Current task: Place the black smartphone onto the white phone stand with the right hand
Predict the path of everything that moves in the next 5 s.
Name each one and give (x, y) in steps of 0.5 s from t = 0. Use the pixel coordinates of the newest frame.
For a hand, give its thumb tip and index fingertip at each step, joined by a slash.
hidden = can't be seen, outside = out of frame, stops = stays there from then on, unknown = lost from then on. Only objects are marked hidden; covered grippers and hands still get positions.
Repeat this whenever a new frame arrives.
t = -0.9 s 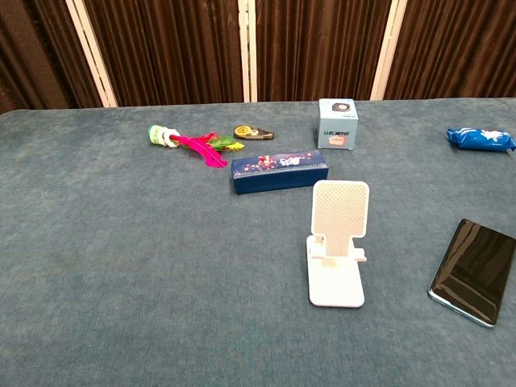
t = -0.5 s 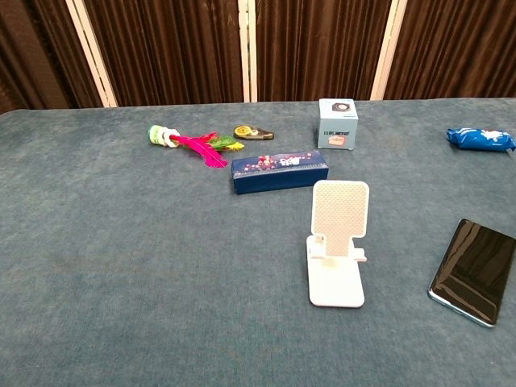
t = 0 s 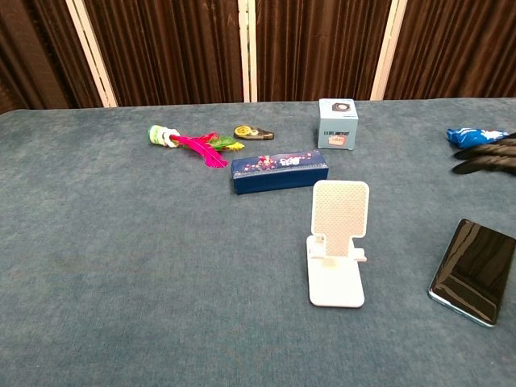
black smartphone: (476, 270) (476, 270) (476, 270) (476, 270) (478, 271) (485, 257) (478, 194) (433, 150) (373, 163) (352, 167) (357, 181)
right robot hand: (514, 153)/(487, 140) (487, 211)/(418, 199) (490, 224)/(417, 208) (497, 231)/(422, 212) (508, 235)/(444, 217) (514, 218)/(463, 201) (514, 159)/(469, 135) (473, 114)/(413, 96) (411, 139)/(314, 131) (389, 147)/(290, 141) (393, 163)/(295, 155)

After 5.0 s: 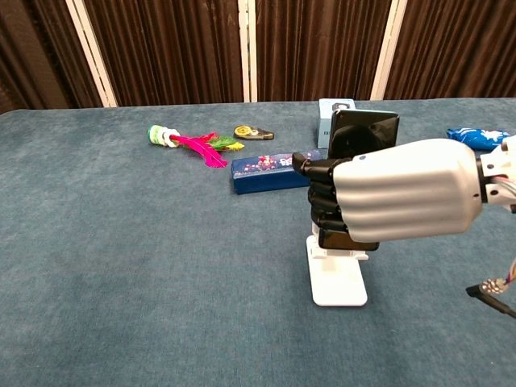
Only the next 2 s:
black smartphone: (357, 181) (349, 189) stops
right robot hand: (393, 163)/(295, 155) (385, 171)/(287, 164) (387, 173)/(272, 169) (398, 153)/(292, 139) (496, 98)/(401, 8)

